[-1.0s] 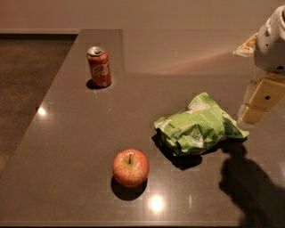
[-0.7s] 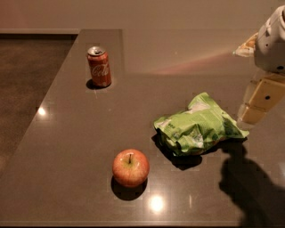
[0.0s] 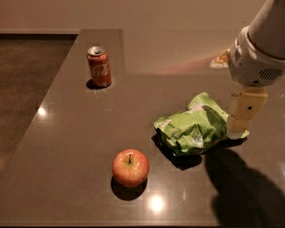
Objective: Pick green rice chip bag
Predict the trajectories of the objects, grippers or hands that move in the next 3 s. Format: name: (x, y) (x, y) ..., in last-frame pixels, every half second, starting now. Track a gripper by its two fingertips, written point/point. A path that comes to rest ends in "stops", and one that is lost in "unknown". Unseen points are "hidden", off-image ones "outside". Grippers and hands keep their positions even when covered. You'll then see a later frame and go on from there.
green rice chip bag: (199, 126) (199, 126) (199, 126) (199, 127) (198, 127) (195, 120) (191, 105)
robot gripper: (234, 136)/(211, 66) (224, 143)/(194, 78) (219, 151)/(183, 91) (215, 154)/(179, 100) (207, 154)/(177, 109) (199, 139)/(183, 110) (195, 119)/(183, 96)

